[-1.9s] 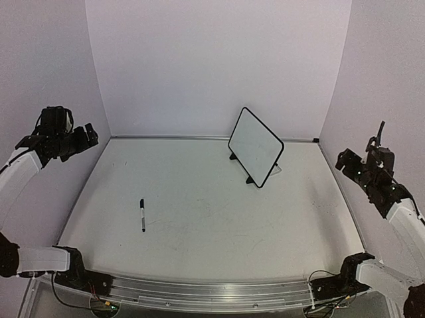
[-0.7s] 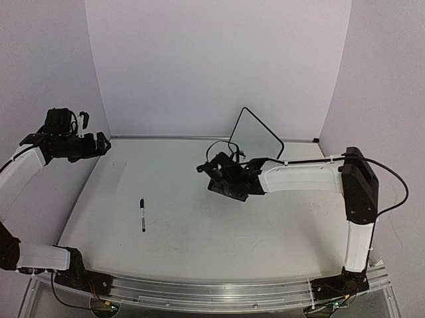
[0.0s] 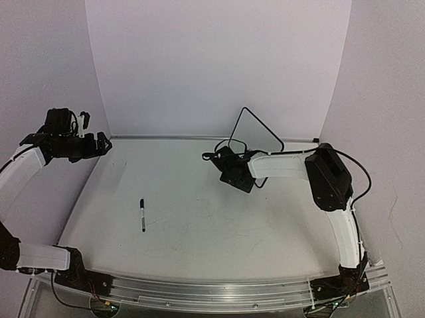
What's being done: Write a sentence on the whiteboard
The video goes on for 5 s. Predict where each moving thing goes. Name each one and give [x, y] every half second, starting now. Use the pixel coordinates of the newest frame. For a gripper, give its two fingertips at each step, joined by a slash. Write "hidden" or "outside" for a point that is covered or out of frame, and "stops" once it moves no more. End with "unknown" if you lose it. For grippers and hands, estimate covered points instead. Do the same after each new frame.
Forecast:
black-framed whiteboard: [256, 147] [256, 147] [259, 146] [259, 146] [256, 146] [248, 154] [225, 173] [218, 180] stops
left gripper: [106, 154]/[112, 145] [106, 154]/[113, 146] [107, 154]/[114, 147] [108, 155]/[115, 147] [108, 156]/[116, 148] [110, 157]/[117, 151] [112, 160]/[120, 155] [120, 172]/[128, 168] [124, 197]/[137, 194] [135, 208]/[146, 206] [138, 206]/[145, 205]
right gripper: [248, 187]/[225, 176] [253, 184]/[235, 173] [257, 180]/[244, 172] [259, 178]/[251, 173] [260, 179]/[252, 175] [255, 187]/[248, 185] [242, 204]/[234, 204] [236, 212]/[228, 212] [237, 229]/[233, 218] [240, 233]/[237, 219] [239, 234]/[236, 219]

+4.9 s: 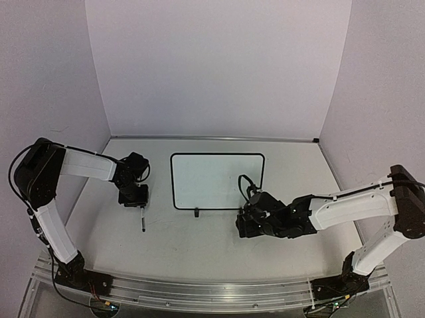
white marker pen: [143, 216] [142, 219] [143, 223] [153, 221] [166, 220] [181, 221] [190, 227] [189, 232] [191, 229] stops
black marker cap: [142, 203] [141, 206] [140, 208] [148, 207] [157, 208] [169, 210] [176, 217] [172, 223] [174, 221] stops
left gripper: [138, 205]/[145, 205] [138, 208]/[143, 206] [138, 210]/[142, 207] [147, 210]/[150, 206] [156, 211]/[160, 207] [165, 216]/[173, 209] [169, 226]/[181, 216] [173, 228]/[177, 221] stops
right gripper: [240, 234]/[238, 219] [227, 235]/[223, 221] [211, 238]/[205, 223] [171, 246]/[163, 234] [171, 244]/[164, 234] [189, 242]/[184, 232] [197, 239]/[195, 233] [195, 242]/[198, 237] [196, 239]/[200, 234] [199, 238]/[202, 233] [200, 240]/[203, 234]

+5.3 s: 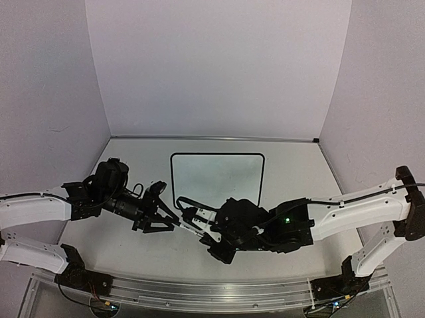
white marker pen: [193, 231] [191, 233] [189, 231] [191, 195] [191, 194] [191, 195] [193, 198] [195, 201] [197, 201] [202, 200] [228, 203]
black marker cap: [175, 223] [174, 225] [171, 223] [167, 193] [166, 192] [166, 192] [168, 195] [170, 198] [168, 196] [164, 191] [152, 199]
left gripper: [173, 229]/[179, 219] [175, 228]/[178, 223] [172, 225]/[174, 221] [169, 195]/[170, 190] [169, 194]/[170, 190] [169, 195]/[169, 190] [171, 198]/[171, 193] [173, 200]/[173, 196] [171, 199]/[171, 194] [166, 193]/[166, 189] [153, 201]/[155, 197]
right gripper: [200, 241]/[203, 235] [199, 243]/[202, 238] [196, 246]/[206, 239] [195, 224]/[218, 207] [189, 211]/[204, 198] [183, 201]/[192, 191] [181, 202]/[187, 195] [181, 202]/[184, 197] [187, 202]/[189, 198] [199, 201]/[200, 197] [225, 205]/[226, 201]

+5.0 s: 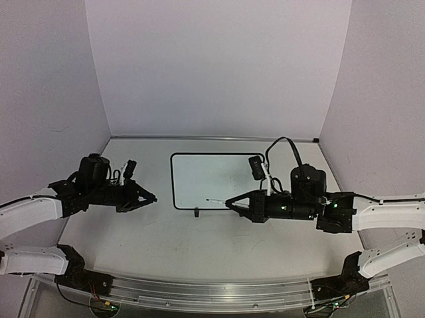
white marker pen: [228, 203] [232, 210] [234, 216] [233, 214] [220, 200] [202, 187] [195, 180] [193, 175] stops
black marker cap: [152, 199] [150, 213] [148, 226] [147, 233] stops
left gripper: [153, 201]/[155, 197] [147, 214]/[155, 209] [141, 225]/[156, 221] [139, 216]/[159, 214] [154, 190]/[168, 188] [172, 178]/[175, 174] [172, 175]/[175, 171] [171, 174]/[173, 170] [171, 176]/[174, 172] stops
right gripper: [225, 205]/[226, 201] [227, 210]/[228, 207] [227, 216]/[229, 213] [227, 214]/[228, 211] [214, 201]/[216, 197] [196, 188]/[198, 184] [189, 181]/[191, 177] [187, 175]/[189, 172] stops

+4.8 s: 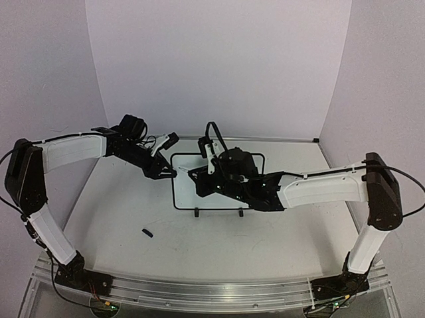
white marker pen: [194, 173] [193, 171] [191, 168] [190, 166] [189, 165] [198, 166] [197, 164] [191, 166] [192, 166] [192, 167] [193, 171]
left gripper: [173, 177]/[177, 173] [172, 177]/[175, 173] [171, 176]/[174, 174] [171, 177]/[174, 174] [171, 179]/[174, 175] [171, 170]/[175, 166] [173, 161]/[176, 157] stops
right gripper: [188, 174]/[190, 170] [187, 171]/[189, 168] [185, 168]/[187, 165] [184, 166]/[186, 163] [184, 165]/[186, 162] [192, 166]/[194, 162] [192, 164]/[193, 161] [186, 166]/[188, 163] [187, 166]/[189, 163] [187, 167]/[189, 164] [188, 171]/[190, 168]

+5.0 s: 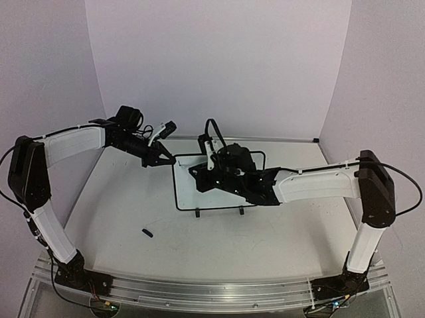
white marker pen: [193, 171] [192, 177] [197, 183] [201, 175] [200, 172] [197, 175] [199, 178] [202, 175] [202, 174] [203, 172] [204, 170]
right gripper: [188, 171]/[190, 168] [187, 177]/[189, 174] [192, 183]/[194, 179] [196, 175]/[198, 171] [195, 172]/[197, 169] [192, 175]/[194, 171] [194, 178]/[196, 175] [197, 175]/[199, 172] [197, 174]/[199, 171] [197, 172]/[199, 168] [199, 170]/[201, 167]

